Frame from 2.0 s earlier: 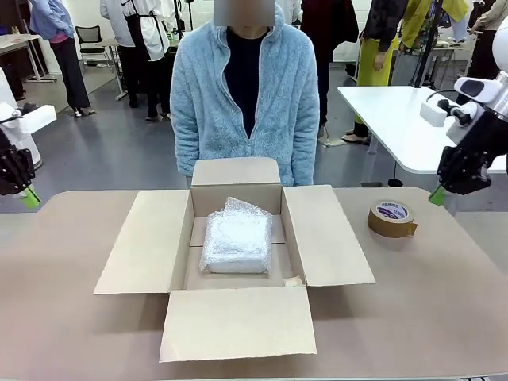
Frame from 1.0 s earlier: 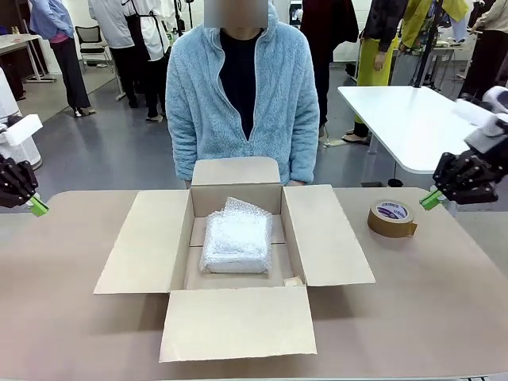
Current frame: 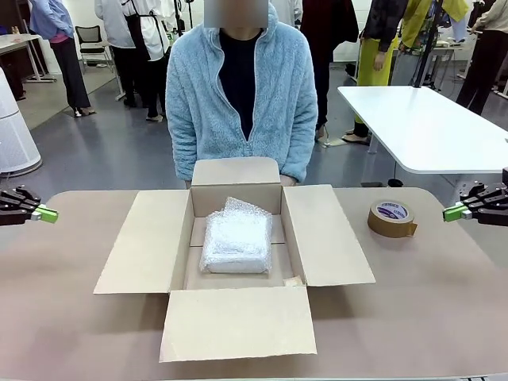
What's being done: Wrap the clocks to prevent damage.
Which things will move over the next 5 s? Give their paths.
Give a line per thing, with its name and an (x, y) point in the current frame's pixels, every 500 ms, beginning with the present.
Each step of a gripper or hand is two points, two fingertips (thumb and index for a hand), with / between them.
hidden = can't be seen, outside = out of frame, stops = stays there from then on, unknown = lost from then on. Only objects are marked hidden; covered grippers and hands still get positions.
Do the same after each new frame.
hand on the left: outside outside outside outside (202, 187)/(195, 200) (181, 198)/(173, 214) (180, 271)/(160, 309) (195, 248)/(188, 274) (198, 211)/(197, 228) (193, 164)/(194, 175) outside
hand on the right: (279, 187)/(283, 198) (277, 183)/(280, 194) (273, 164)/(272, 178) (275, 152)/(268, 164) (244, 188)/(261, 202) (244, 190)/(262, 210) (245, 194)/(262, 214) (250, 203)/(274, 215) (253, 212)/(281, 226) (254, 220)/(286, 244) (254, 220)/(286, 244)
robot's left gripper: (56, 219)/(56, 219) (45, 213)/(45, 213) stops

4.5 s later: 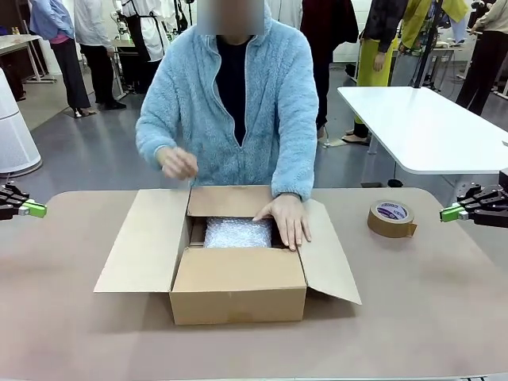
robot's left gripper: (45, 213)/(45, 213) (46, 215)/(47, 215) (75, 222)/(75, 222) (100, 254)/(100, 254) (103, 255)/(103, 255) (104, 256)/(104, 256) (125, 255)/(125, 255) (138, 247)/(138, 247) (150, 234)/(150, 234) (172, 228)/(172, 228) (188, 228)/(188, 227)

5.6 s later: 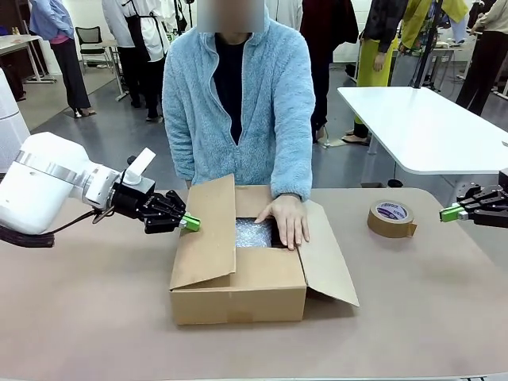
hand on the right: (256, 221)/(286, 244) (256, 218)/(283, 239) (261, 198)/(276, 209) outside outside outside outside outside outside (379, 199)/(395, 200) (370, 209)/(387, 211)
robot's right gripper: (442, 217)/(442, 217) (442, 217)/(442, 217) (442, 217)/(442, 217) (442, 217)/(442, 217) (442, 217)/(442, 217) (421, 214)/(421, 214) (368, 239)/(368, 239) (350, 266)/(350, 266) (343, 258)/(343, 259) (338, 249)/(338, 249) (329, 223)/(329, 223)

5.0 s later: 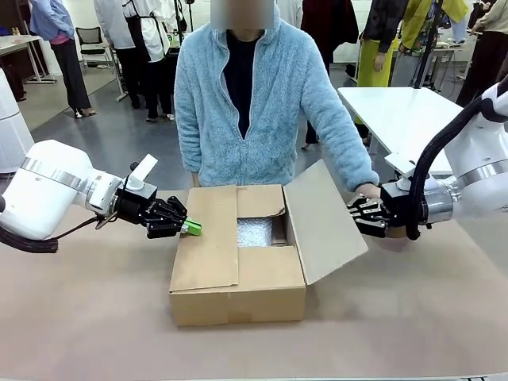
brown packing tape roll: (391, 218) (347, 168) (300, 151) (262, 138) (255, 141) (245, 146) (237, 163) (235, 178) (234, 184) (233, 188) (233, 191)
hand on the left: (201, 190)/(198, 198) (202, 190)/(199, 198) (229, 161)/(232, 172) (251, 138)/(257, 150) (248, 140)/(253, 148) (240, 141)/(242, 149) (231, 167)/(234, 180) (230, 222)/(230, 238) (233, 261)/(229, 280) (235, 286)/(230, 306) (237, 311)/(231, 332)
hand on the right: (370, 209)/(387, 211) (333, 164)/(349, 164) (301, 140)/(305, 147) (272, 120)/(268, 134) (257, 122)/(261, 135) (243, 126)/(250, 137) (233, 141)/(244, 155) (232, 158)/(245, 172) (232, 164)/(245, 178) (231, 169)/(244, 183) (229, 174)/(242, 188)
robot's right gripper: (329, 223)/(329, 223) (307, 225)/(307, 225) (287, 226)/(287, 226) (276, 239)/(276, 239) (273, 241)/(273, 241) (272, 236)/(272, 236) stops

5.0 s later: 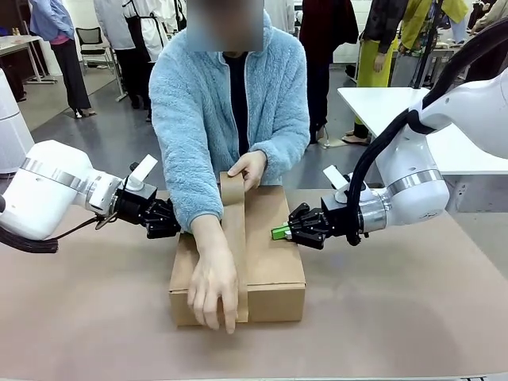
brown packing tape roll: (233, 191) (233, 190) (233, 178) (233, 171) (233, 164) (234, 185) (235, 187) (235, 187) (235, 187) (262, 177) (338, 204)
hand on the left: (237, 311)/(231, 332) (264, 288)/(242, 310) (264, 287)/(242, 310) (265, 284)/(242, 310) (266, 281)/(243, 310) (266, 281)/(243, 310) (265, 281)/(243, 311) (267, 242)/(248, 268) (252, 182)/(257, 199) (245, 185)/(256, 196) (242, 187)/(254, 196)
hand on the right: (229, 174)/(242, 188) (229, 170)/(242, 183) (231, 155)/(242, 168) (231, 150)/(242, 161) (232, 144)/(241, 154) (233, 174)/(242, 180) (235, 177)/(243, 183) (235, 177)/(243, 183) (234, 176)/(244, 183) (258, 168)/(269, 176) (322, 195)/(339, 196)

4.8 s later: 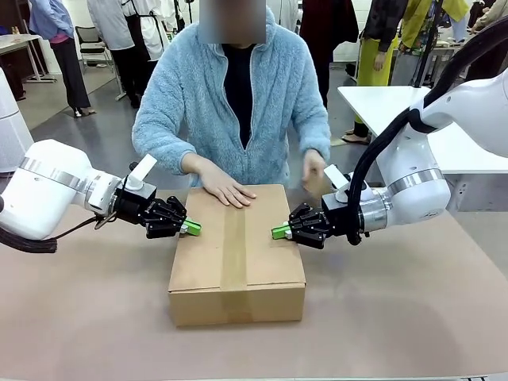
brown cardboard box: (237, 256) (237, 256) (237, 256) (237, 256) (237, 256) (237, 256) (237, 256) (237, 256) (236, 245) (242, 201) (293, 163)
brown packing tape roll: (317, 186) (359, 223) stops
hand on the left: (244, 187)/(256, 197) (236, 186)/(246, 195) (212, 186)/(214, 195) (193, 188)/(191, 197) (190, 190)/(188, 199) (190, 189)/(188, 199) (197, 170)/(191, 181) (195, 180)/(187, 197) (194, 178)/(184, 197) (209, 149)/(200, 164) (256, 129)/(258, 143)
hand on the right: (306, 181)/(320, 183) (332, 207)/(350, 208) (303, 196)/(312, 203) outside outside (286, 191)/(291, 202) (289, 171)/(294, 183) (283, 178)/(292, 197) (274, 176)/(289, 197) (278, 148)/(292, 165) (299, 123)/(313, 135)
robot's left gripper: (200, 231)/(200, 231) (200, 231)/(200, 231) (200, 231)/(200, 231) (180, 211)/(180, 211) (112, 176)/(112, 176) (99, 172)/(99, 172) (94, 178)/(107, 168) (95, 174)/(107, 165) (84, 176)/(108, 157) (79, 175)/(106, 154) (80, 175)/(106, 154)
robot's right gripper: (272, 234)/(272, 235) (272, 234)/(272, 234) (272, 234)/(272, 234) (281, 203)/(281, 203) (324, 173)/(324, 173) (334, 169)/(334, 169) (333, 162)/(334, 175) (335, 161)/(336, 175) (339, 154)/(342, 181) stops

